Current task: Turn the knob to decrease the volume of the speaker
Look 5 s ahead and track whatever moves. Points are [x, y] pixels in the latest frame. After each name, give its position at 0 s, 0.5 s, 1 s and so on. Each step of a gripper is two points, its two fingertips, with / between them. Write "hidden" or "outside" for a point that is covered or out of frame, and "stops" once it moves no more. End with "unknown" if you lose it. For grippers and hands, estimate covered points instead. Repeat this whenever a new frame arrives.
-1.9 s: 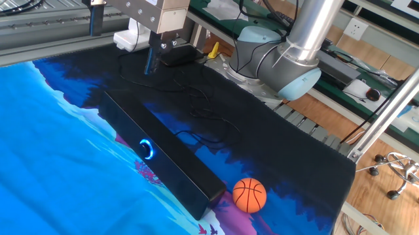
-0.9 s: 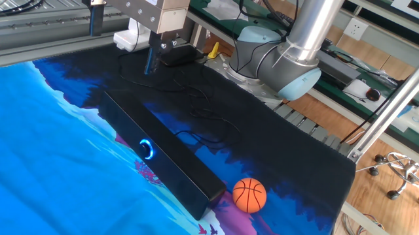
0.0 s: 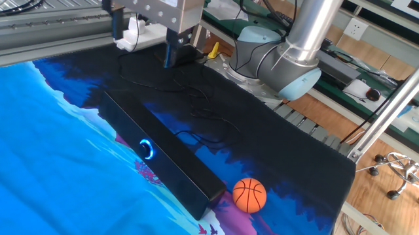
robot gripper: [117, 39]/[168, 67] [130, 44]/[168, 65] [135, 56]/[154, 67] [139, 78]/[145, 81] [143, 91]/[148, 94] [143, 98]/[148, 100] [147, 98]/[153, 100] [128, 120]/[133, 122] [127, 132]/[133, 134] [130, 139]/[135, 141] [128, 143]/[133, 145]

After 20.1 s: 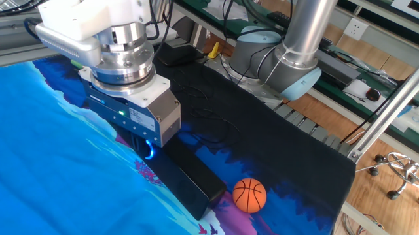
robot gripper: [133, 151]/[138, 153] [135, 152]/[140, 154] [133, 150]/[138, 152] [131, 149]/[136, 151] [130, 148]/[135, 150] [130, 148]/[136, 150] [132, 148]/[137, 150] [134, 148]/[139, 150] [131, 147]/[136, 149] [127, 145]/[132, 147] [122, 143]/[128, 145]

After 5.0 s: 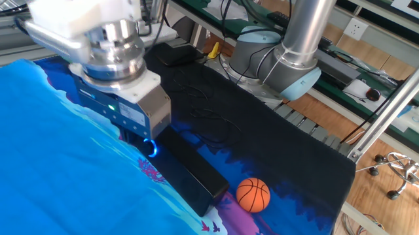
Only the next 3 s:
robot gripper: [122, 143]/[128, 145] [120, 123]/[125, 125] [118, 107]/[124, 109] [107, 72]/[113, 74] [100, 51]/[105, 53] [98, 52]/[103, 54] [100, 64]/[105, 66]

